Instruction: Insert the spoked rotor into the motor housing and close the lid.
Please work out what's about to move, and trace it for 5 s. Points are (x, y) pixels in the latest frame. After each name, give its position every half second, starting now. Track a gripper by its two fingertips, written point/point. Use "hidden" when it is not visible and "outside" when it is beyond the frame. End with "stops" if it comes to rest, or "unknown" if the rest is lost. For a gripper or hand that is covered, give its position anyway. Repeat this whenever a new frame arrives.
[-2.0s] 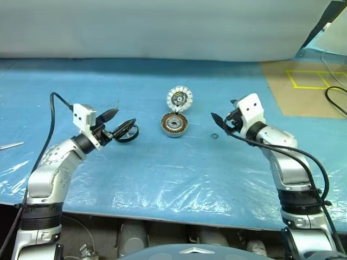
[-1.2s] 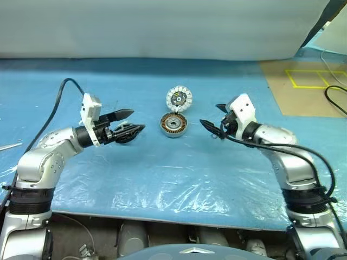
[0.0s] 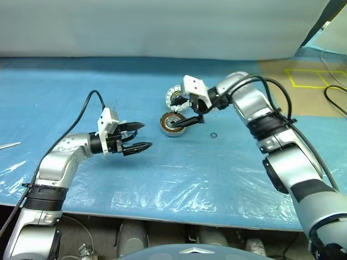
motor housing with copper coils: (173, 125) (171, 123) (173, 123) (173, 122) (175, 139) (170, 149) (172, 152) (173, 152) stops
round silver motor lid: (178, 98) (177, 96) (178, 96) (179, 97) (173, 112) (169, 120) (169, 121) (169, 121) (170, 121) stops
left gripper: (145, 125)/(152, 144) (144, 131)/(153, 149) (145, 133)/(155, 151) (148, 134)/(158, 152) (149, 133)/(158, 151) (148, 135)/(157, 153) (149, 135)/(158, 153) (149, 134)/(158, 153) (151, 133)/(160, 151) stops
right gripper: (170, 105)/(171, 126) (175, 118)/(179, 137) (173, 121)/(177, 140) (177, 123)/(181, 134) (181, 139)/(186, 149) (177, 149)/(183, 161) (168, 143)/(186, 165) (169, 133)/(185, 155) (201, 135)/(200, 147) (224, 136)/(211, 140) (220, 136)/(211, 139)

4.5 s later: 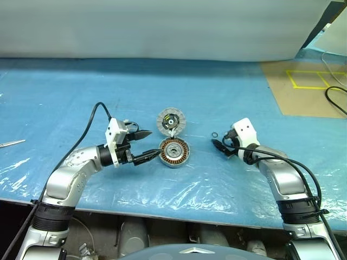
small dark washer ring: (215, 135) (215, 136) (215, 136) (207, 133) (193, 132) (176, 144) (172, 149) (173, 150) stops
left gripper: (152, 132)/(162, 151) (152, 133)/(162, 152) (152, 134)/(162, 153) (151, 136)/(161, 155) (150, 138)/(160, 159) (150, 143)/(159, 168) (150, 149)/(159, 175) stops
right gripper: (224, 136)/(211, 140) (220, 136)/(211, 139) (215, 135)/(211, 137) (207, 131)/(205, 134) (192, 130)/(191, 134) (175, 141)/(174, 148) (171, 145)/(171, 152) (172, 147)/(172, 154) (171, 147)/(170, 154) (172, 147)/(172, 154) (173, 141)/(171, 154)

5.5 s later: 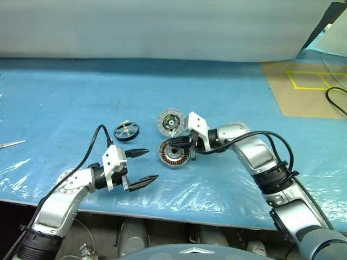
right gripper: (166, 140)/(169, 145) (171, 145)/(171, 148) (170, 146)/(171, 149) (170, 147)/(171, 150) (170, 149)/(170, 152) (169, 147)/(170, 150) (169, 145)/(170, 148) (164, 144)/(165, 147) (165, 147)/(166, 150) (164, 151)/(165, 154) (165, 150)/(166, 153)

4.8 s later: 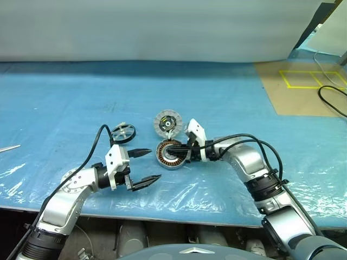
round silver motor lid: (168, 124) (168, 124) (168, 124) (170, 124) (173, 124) (175, 124) stops
spoked rotor with black rim: (124, 134) (124, 134) (124, 134) (125, 133) (127, 133) (129, 132) (130, 131) (130, 130) (131, 130) (130, 132) (129, 133)
left gripper: (152, 151)/(162, 175) (152, 151)/(162, 175) (151, 147)/(160, 171) (129, 124)/(138, 144) (122, 113)/(127, 131) (128, 117)/(129, 134) (132, 118)/(131, 135) (130, 115)/(132, 131) (129, 118)/(131, 131) (130, 123)/(130, 135) (130, 127)/(130, 137)
right gripper: (166, 149)/(167, 152) (164, 153)/(165, 155) (167, 139)/(168, 142) (175, 141)/(175, 144) (182, 145)/(183, 148) (187, 147)/(188, 149) (190, 148)/(190, 150) (191, 148)/(191, 151) (191, 149)/(192, 152) stops

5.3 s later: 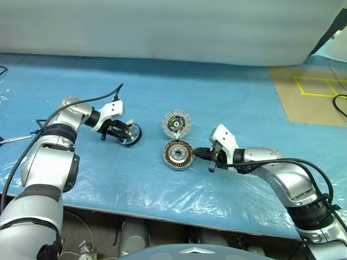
round silver motor lid: (176, 124) (178, 125) (177, 124) (177, 124) (177, 123) (174, 123) (167, 124) (171, 124) stops
spoked rotor with black rim: (130, 134) (138, 136) (162, 136) (171, 141) (174, 147) (174, 149) (172, 150) (174, 152) stops
left gripper: (130, 129)/(131, 136) (137, 130)/(137, 139) (162, 129)/(160, 139) (171, 135)/(169, 144) (175, 140)/(171, 149) (174, 142)/(171, 151) (172, 144)/(168, 153) (175, 138)/(172, 151) (174, 134)/(174, 150) (156, 147)/(163, 159) (151, 137)/(158, 147)
right gripper: (191, 151)/(192, 153) (194, 148)/(194, 151) (199, 143)/(199, 145) (201, 145)/(201, 148) (203, 148)/(203, 150) (203, 149)/(203, 151) (204, 149)/(204, 151) (199, 145)/(199, 148) (187, 142)/(188, 144) (172, 143)/(172, 146) (173, 144)/(174, 147)

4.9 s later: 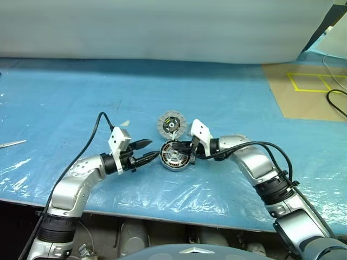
round silver motor lid: (172, 125) (172, 125) (174, 125) (176, 125) (182, 131) (184, 149) (183, 153) (181, 152) (178, 153) stops
left gripper: (152, 141)/(160, 152) (144, 122)/(152, 128) (153, 116)/(158, 118) (169, 119)/(172, 122) (185, 122)/(188, 125) (175, 151)/(176, 154) (162, 160)/(163, 162) (150, 157)/(151, 158) (151, 159)/(152, 161) stops
right gripper: (172, 145)/(172, 147) (177, 143)/(178, 145) (182, 145)/(182, 147) (187, 150)/(188, 152) (203, 146)/(203, 148) (205, 145)/(205, 147) (195, 141)/(192, 150) (183, 137)/(177, 159) (179, 137)/(173, 159) (178, 140)/(173, 162) (176, 141)/(172, 160)

